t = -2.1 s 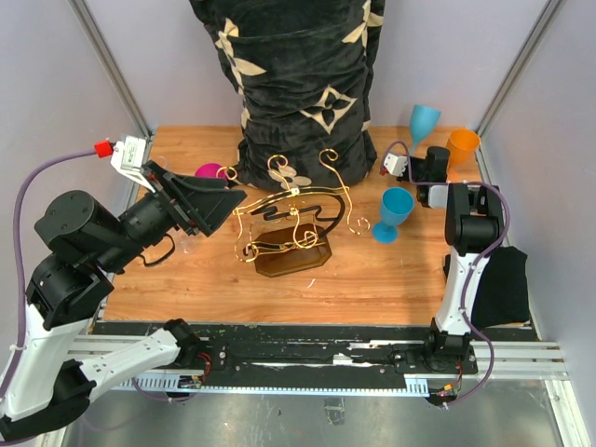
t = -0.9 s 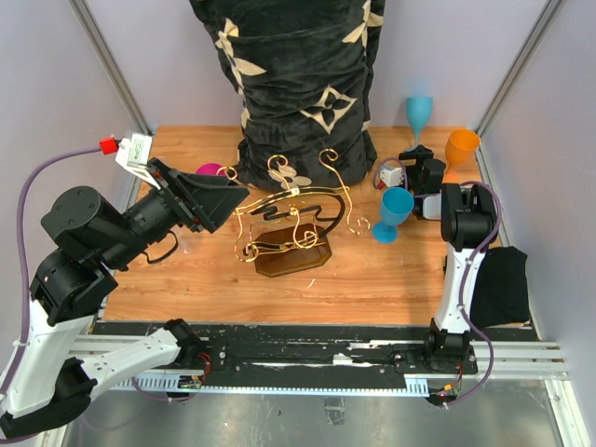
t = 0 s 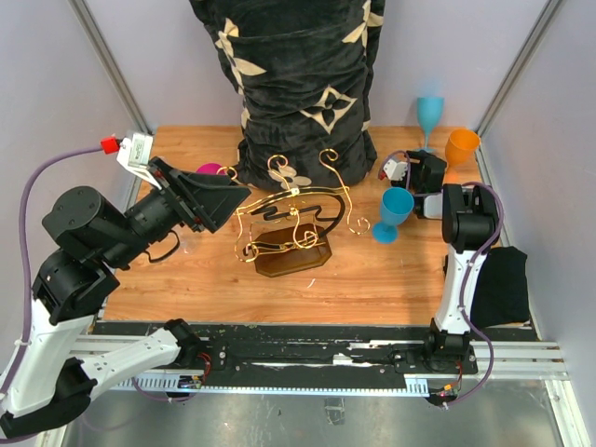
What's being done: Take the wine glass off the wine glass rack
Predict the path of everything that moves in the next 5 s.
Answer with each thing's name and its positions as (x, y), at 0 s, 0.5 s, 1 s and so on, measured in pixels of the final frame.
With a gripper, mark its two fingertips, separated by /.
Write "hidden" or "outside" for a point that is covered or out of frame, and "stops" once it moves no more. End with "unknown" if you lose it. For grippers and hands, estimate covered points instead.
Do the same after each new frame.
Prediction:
light blue plastic wine glass: (428, 120) (438, 120) (437, 120) (435, 119) (432, 120) (428, 120) (426, 120) (415, 122) (409, 128) (400, 134) (393, 131)
robot's left gripper: (233, 177)/(251, 186) (238, 175)/(256, 184) (240, 174)/(259, 182) (238, 174)/(259, 181) (231, 173)/(253, 180) (232, 172)/(255, 177) (233, 169)/(257, 174) (230, 168)/(254, 173) (222, 171)/(244, 176) stops
robot's right gripper: (410, 169)/(419, 151) (406, 126)/(423, 110) (433, 73)/(466, 63) (439, 113)/(468, 112) (428, 119)/(452, 121) (420, 117)/(442, 118) (423, 116)/(436, 116) (415, 118)/(430, 117) (404, 120)/(422, 117) (396, 136)/(412, 133) (398, 145)/(405, 143)

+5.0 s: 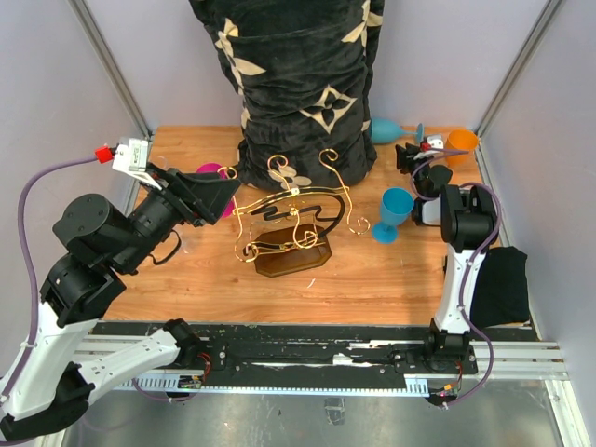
light blue plastic wine glass: (392, 131) (391, 131) (391, 130) (391, 127) (411, 133) (414, 142) (416, 147) (416, 136) (407, 112) (400, 159) (398, 167)
robot's left gripper: (221, 174)/(240, 177) (225, 171)/(245, 174) (225, 170)/(246, 173) (219, 171)/(240, 173) (221, 171)/(241, 174) (210, 175)/(228, 179) (211, 177)/(229, 180) (209, 177)/(227, 180) (207, 176)/(224, 179) (211, 178)/(228, 181) (213, 180)/(232, 182)
robot's right gripper: (397, 145)/(406, 143) (390, 111)/(409, 110) (359, 138)/(381, 132) (372, 132)/(387, 126) (392, 137)/(393, 137) (405, 109)/(416, 106) (393, 149)/(412, 141) (420, 139)/(421, 138) (421, 100)/(422, 99) (416, 151)/(416, 151) (404, 155)/(431, 157)

